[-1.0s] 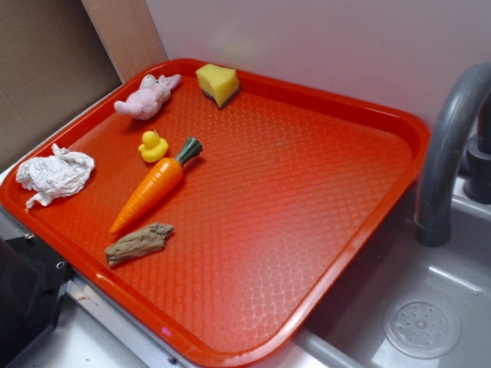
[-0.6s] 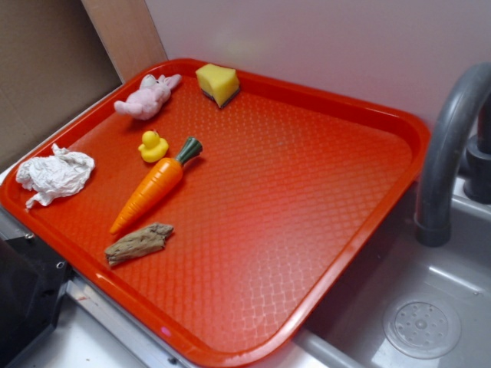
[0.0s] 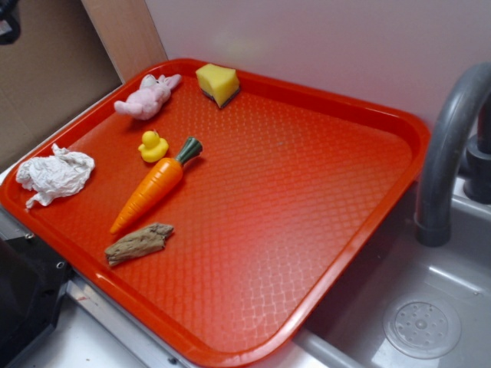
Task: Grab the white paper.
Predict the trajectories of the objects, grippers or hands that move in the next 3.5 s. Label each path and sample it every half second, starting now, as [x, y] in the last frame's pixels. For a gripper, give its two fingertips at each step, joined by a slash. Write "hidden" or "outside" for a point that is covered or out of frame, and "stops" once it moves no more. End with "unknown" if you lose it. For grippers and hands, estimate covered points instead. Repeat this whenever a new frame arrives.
crumpled white paper: [55, 175] [55, 175] [55, 175] [55, 175] [55, 175] [65, 131] [75, 87] [83, 51]
robot's right gripper: outside/[24, 23] [48, 64]/[18, 109] [44, 112]/[18, 157] [65, 134]/[41, 176] [54, 150]/[35, 184] [65, 159]/[60, 176] [93, 101]/[98, 112] [84, 38]/[95, 45]

